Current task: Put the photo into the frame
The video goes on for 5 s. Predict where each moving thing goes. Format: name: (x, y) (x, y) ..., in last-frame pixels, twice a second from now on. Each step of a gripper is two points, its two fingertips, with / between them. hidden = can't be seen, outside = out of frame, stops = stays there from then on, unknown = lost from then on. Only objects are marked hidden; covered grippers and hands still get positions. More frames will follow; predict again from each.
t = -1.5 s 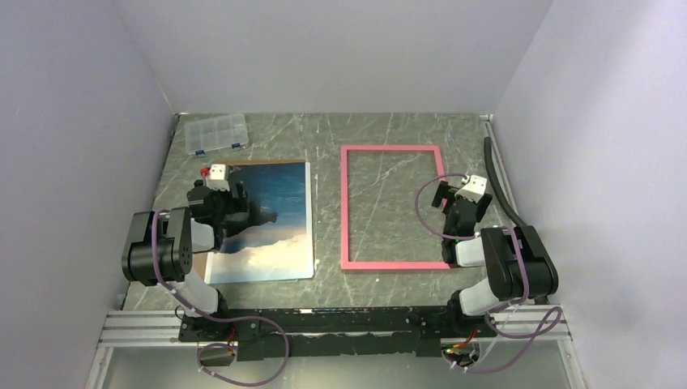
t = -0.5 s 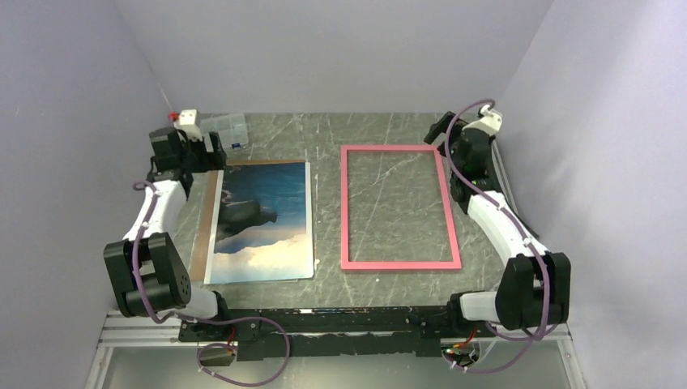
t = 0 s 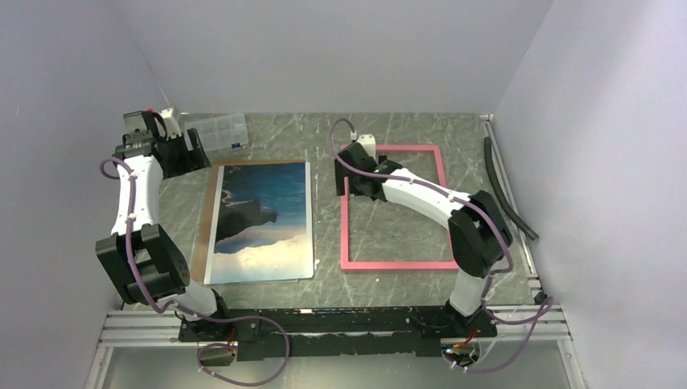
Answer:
pink wooden picture frame: (397, 205) (387, 198) (376, 191) (365, 184) (337, 170) (330, 172) (336, 170) (359, 166) (383, 170) (373, 188) (375, 192)
robot's left gripper: (185, 172)/(210, 165) (188, 184)/(212, 176) (190, 189)/(213, 180) (201, 189)/(228, 180) (253, 171)/(278, 173) (276, 163)/(300, 169) (291, 152)/(314, 159) (318, 146)/(340, 155) (307, 169)/(330, 179) (289, 177)/(312, 185) (282, 188)/(303, 199)
robot's right gripper: (346, 187)/(376, 185) (342, 203)/(367, 199) (342, 203)/(348, 202) (317, 176)/(323, 177) (305, 147)/(310, 150) (304, 135)/(307, 140) (327, 127)/(328, 132) (371, 120)/(376, 138) (393, 126)/(403, 142) (404, 181)/(415, 189) (416, 191)/(425, 195)

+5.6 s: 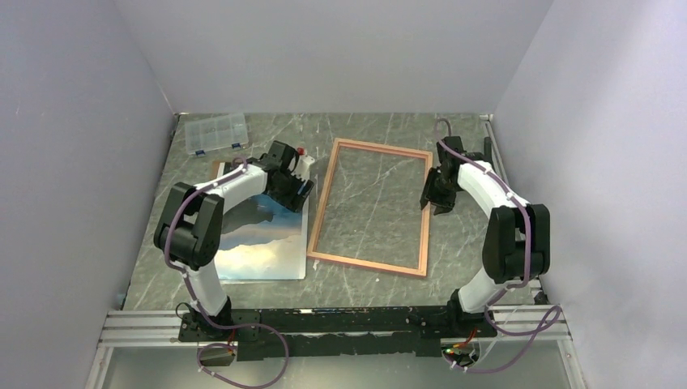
robot's left gripper: (285, 201)/(301, 211) (262, 176)/(283, 183) (185, 193)/(213, 192) (186, 213)/(212, 210) (183, 218)/(201, 217) (188, 226)/(197, 225) stops
robot's right gripper: (424, 208)/(435, 213) (359, 181)/(383, 184) (319, 196)/(339, 195) (333, 206)/(348, 204) (310, 200)/(335, 198) (294, 215)/(318, 213) (283, 215)/(306, 217) (268, 208)/(289, 212) (263, 203)/(282, 207) (295, 214)/(319, 215) (288, 219)/(312, 222)

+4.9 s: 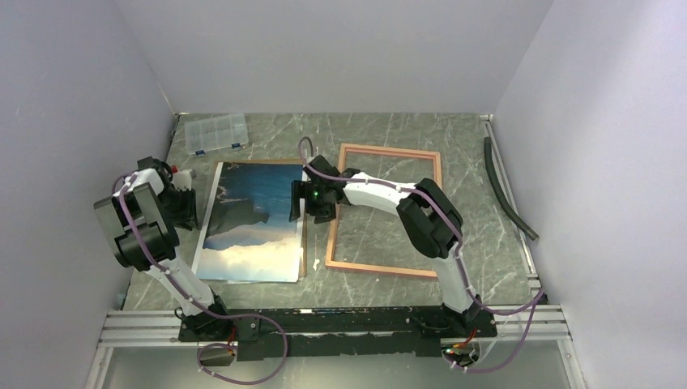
blue landscape photo: (253, 220) (255, 220) (257, 220) (257, 220) (255, 219) (254, 216) (258, 210) (248, 209) (242, 207) stops
clear glazing sheet: (255, 219) (257, 219) (258, 219) (259, 219) (259, 219) (260, 216) (264, 209) (266, 205) (283, 195) (326, 180) (383, 167)
robot's left gripper: (192, 229)/(198, 228) (190, 226)/(196, 225) (201, 219)/(207, 219) (203, 219)/(208, 220) (203, 219)/(208, 220) (206, 220)/(211, 220) (206, 222)/(212, 222) (196, 219)/(204, 219) (201, 223)/(208, 222) (213, 198)/(229, 200) (293, 188)/(307, 200)
robot's right gripper: (291, 220)/(314, 222) (276, 219)/(298, 225) (286, 220)/(307, 228) (286, 220)/(307, 227) (284, 219)/(305, 223) (265, 203)/(278, 208) (269, 208)/(282, 216) (280, 205)/(287, 211) (308, 201)/(308, 201) (361, 166)/(361, 166) (417, 164)/(417, 164)

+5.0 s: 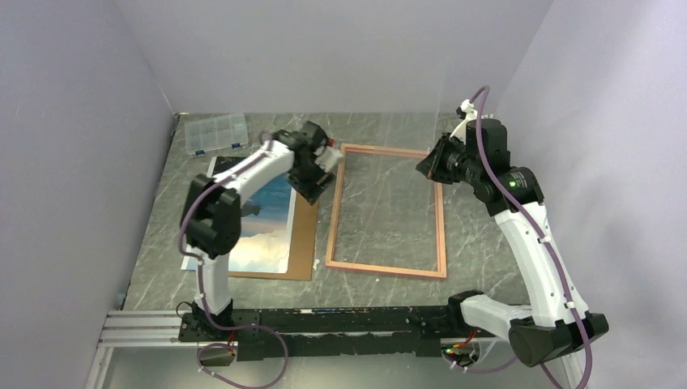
pink wooden picture frame: (388, 208) (388, 208) (388, 208) (388, 208) (388, 208) (381, 209) (367, 210) stops
blue landscape photo: (243, 213) (244, 213) (231, 214) (221, 215) stops
brown backing board: (265, 217) (265, 217) (252, 216) (242, 216) stops
clear glazing sheet: (389, 165) (395, 172) (380, 176) (377, 177) (380, 178) (378, 180) (367, 181) (340, 161) (355, 199) (359, 204) (363, 204)
robot's left gripper: (299, 191)/(312, 204) (313, 196)/(323, 207) (295, 192)/(305, 201) (283, 186)/(299, 196) (324, 190)/(341, 200) (324, 200)/(334, 205) (305, 202)/(319, 208) (270, 154)/(296, 159) (242, 176)/(269, 178) (259, 186)/(284, 191) (266, 189)/(289, 196)
robot's right gripper: (419, 166)/(419, 166) (430, 178)/(430, 178) (413, 182)/(413, 182) (403, 181)/(403, 181) (418, 184)/(418, 184) (417, 188)/(417, 188) (402, 186)/(402, 187) (368, 160)/(368, 160) (385, 205)/(385, 205) (390, 205)/(391, 205) (396, 205)/(397, 205)

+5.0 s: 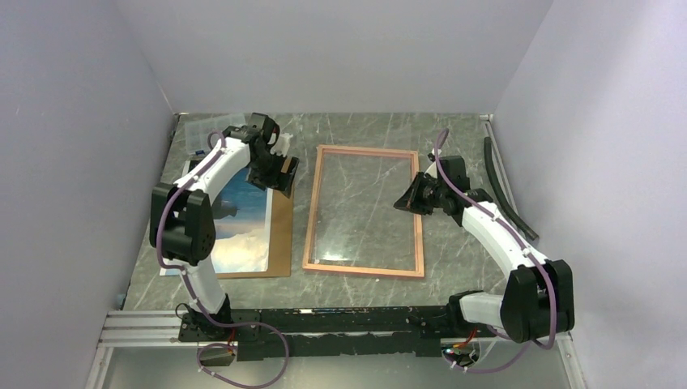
robot's left gripper: (266, 190)/(289, 196) (266, 190)/(289, 196) (272, 195)/(294, 203) (280, 201)/(301, 211) (281, 206)/(300, 215) stops
robot's right gripper: (397, 205)/(397, 205) (397, 211)/(397, 211) (396, 209)/(397, 209) (396, 209)/(396, 209) (398, 207)/(398, 207) (396, 205)/(396, 205) (384, 198)/(384, 198) (381, 195)/(381, 196) (376, 192)/(392, 200) (387, 189)/(400, 196) (394, 189)/(395, 190)

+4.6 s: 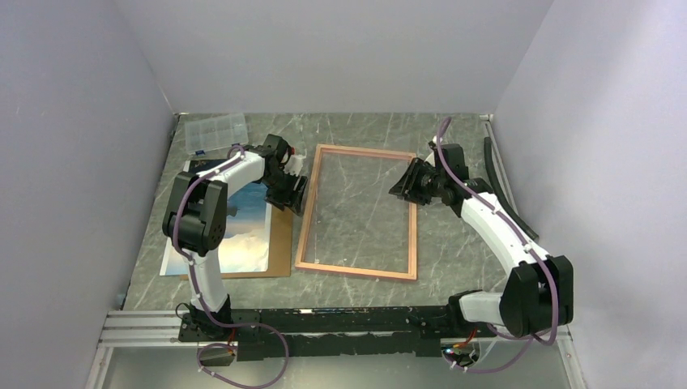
clear glazing sheet: (360, 206) (360, 206) (355, 203) (349, 200) (347, 200) (348, 201) (353, 204) (356, 207) stops
robot's right gripper: (391, 191)/(399, 195) (394, 187)/(394, 187) (379, 179)/(379, 179) (372, 175)/(373, 175) (368, 173)/(369, 173) (375, 179)/(375, 180) (382, 184)/(382, 184) (387, 196)/(388, 196) (378, 203)/(401, 212) stops

